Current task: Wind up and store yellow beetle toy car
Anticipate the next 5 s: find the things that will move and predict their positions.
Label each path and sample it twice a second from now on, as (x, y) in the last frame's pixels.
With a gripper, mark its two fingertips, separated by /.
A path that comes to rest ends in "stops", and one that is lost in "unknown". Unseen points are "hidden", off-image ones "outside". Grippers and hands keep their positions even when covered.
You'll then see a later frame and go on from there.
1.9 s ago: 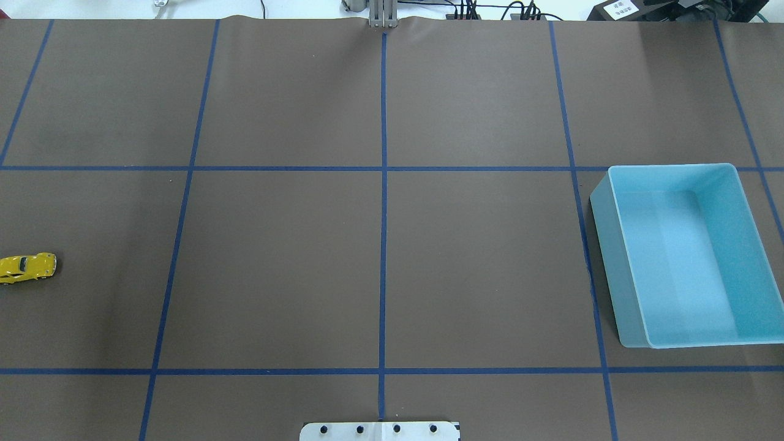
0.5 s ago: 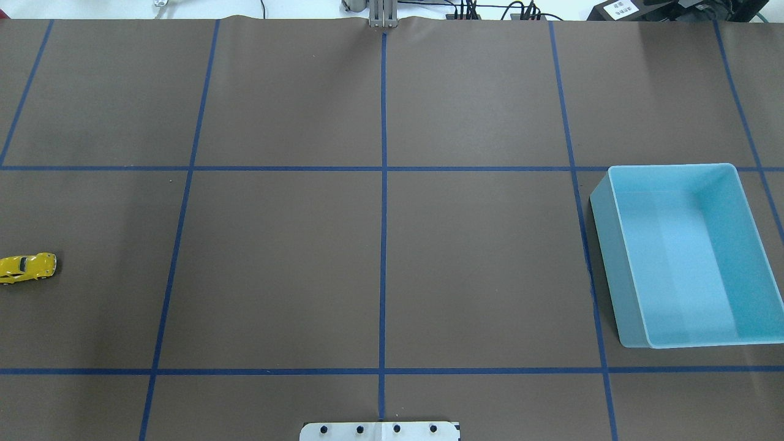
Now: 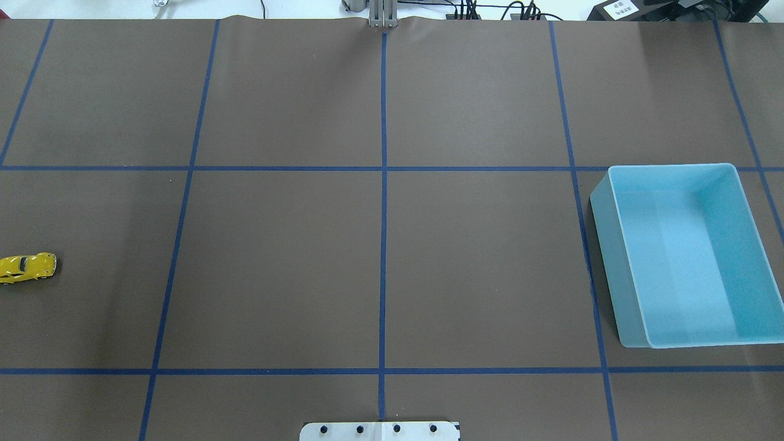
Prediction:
robot's left gripper: outside outside outside outside outside outside outside outside outside outside (10, 241)/(2, 285)

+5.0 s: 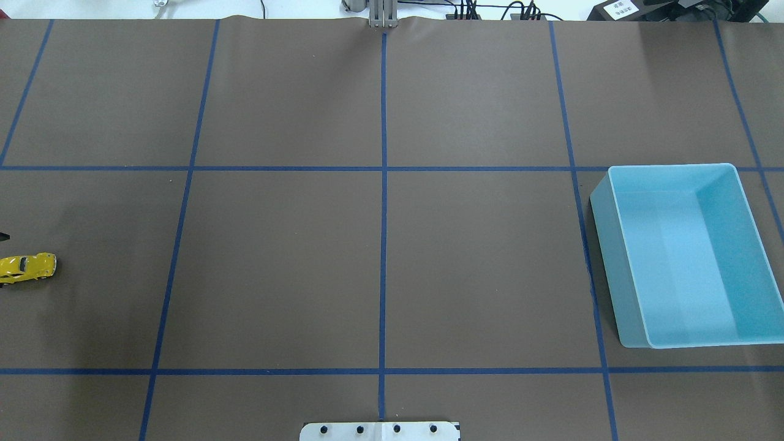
yellow beetle toy car: (24, 268) (24, 268) (24, 268) (24, 268) (24, 268) (24, 268) (25, 268) (29, 267) (52, 255) (77, 246) (94, 244)
robot's left gripper: (7, 239)/outside (13, 240)/(6, 285) (20, 242)/(13, 287) (29, 247)/(21, 290) (36, 247)/(28, 288) (43, 249)/(36, 288) (46, 254)/(40, 286) (50, 257)/(45, 281) (75, 246)/(69, 270) (108, 234)/(102, 259) (125, 236)/(118, 259)

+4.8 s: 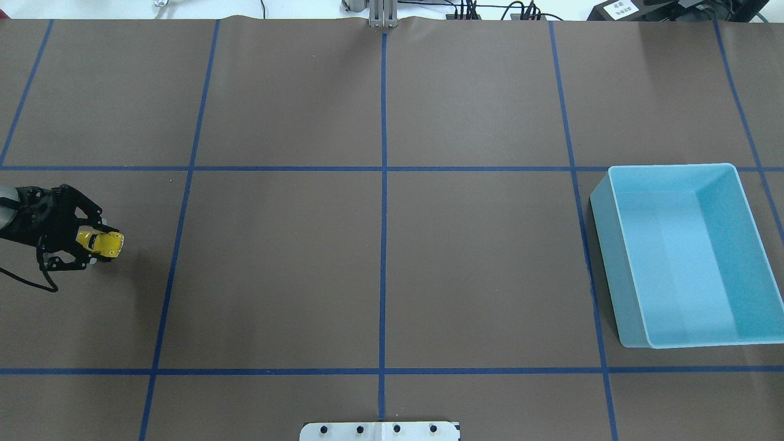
yellow beetle toy car: (94, 241) (94, 248) (94, 255) (86, 260) (80, 262) (69, 267) (57, 273) (51, 276) (44, 278) (40, 276) (60, 277)
robot's left gripper: (121, 234)/(115, 258) (124, 242)/(116, 266) (118, 249)/(110, 272) (107, 255)/(99, 278) (99, 259)/(91, 282) (89, 262)/(81, 286) (81, 267)/(72, 291) (72, 270)/(64, 294) (67, 272)/(58, 295) (62, 270)/(54, 293) (60, 268)/(52, 291)

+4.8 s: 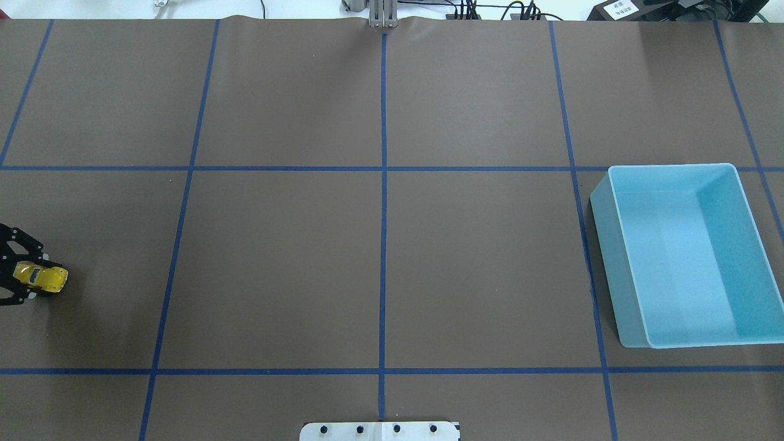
yellow beetle toy car: (38, 276) (98, 281) (158, 286) (238, 292) (331, 298) (361, 301) stops
robot's left gripper: (61, 269)/(53, 292) (60, 261)/(50, 292) (53, 248)/(39, 293) (50, 245)/(37, 290) (48, 245)/(36, 289) (48, 245)/(36, 289) (2, 228)/(1, 270) outside outside outside outside
robot's right gripper: outside outside outside outside outside outside outside outside outside (773, 159)/outside (694, 134)/(722, 102)

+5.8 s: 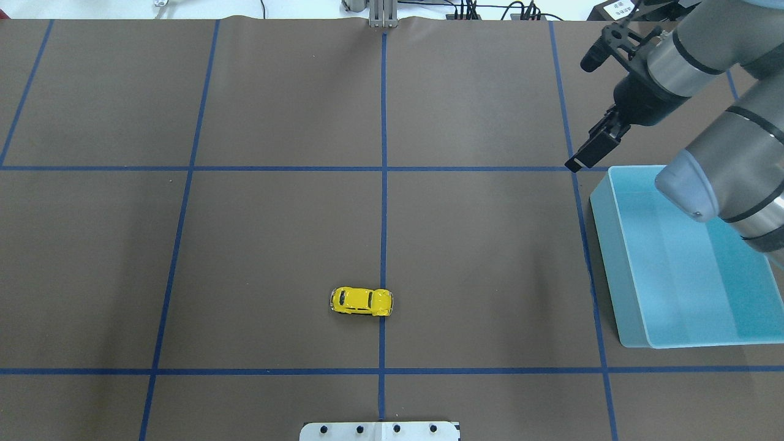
yellow beetle toy car: (361, 301) (361, 301) (361, 301) (361, 301) (361, 301) (361, 301) (361, 301) (361, 301) (360, 302) (364, 285) (431, 249)
robot's right gripper: (556, 166)/(577, 136) (471, 183)/(482, 143) (397, 226)/(416, 187) (383, 262)/(397, 224) (392, 274)/(400, 234) (390, 289)/(394, 245) (376, 323)/(379, 278) (375, 324)/(378, 283) (370, 321)/(375, 288) (375, 296)/(379, 272) (428, 214)/(435, 192)

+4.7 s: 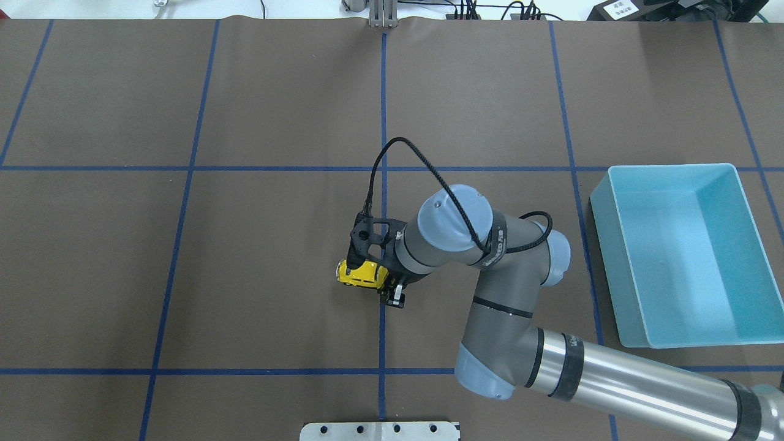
yellow beetle toy car: (366, 276) (469, 233) (571, 191) (669, 152) (693, 177) (682, 201) (671, 216) stops
robot's right gripper: (386, 268)/(391, 244) (467, 184)/(475, 162) (582, 145)/(590, 125) (670, 175)/(679, 154) (697, 202)/(706, 183) (697, 208)/(706, 188) (700, 217)/(714, 182) (747, 191)/(767, 163) outside outside outside

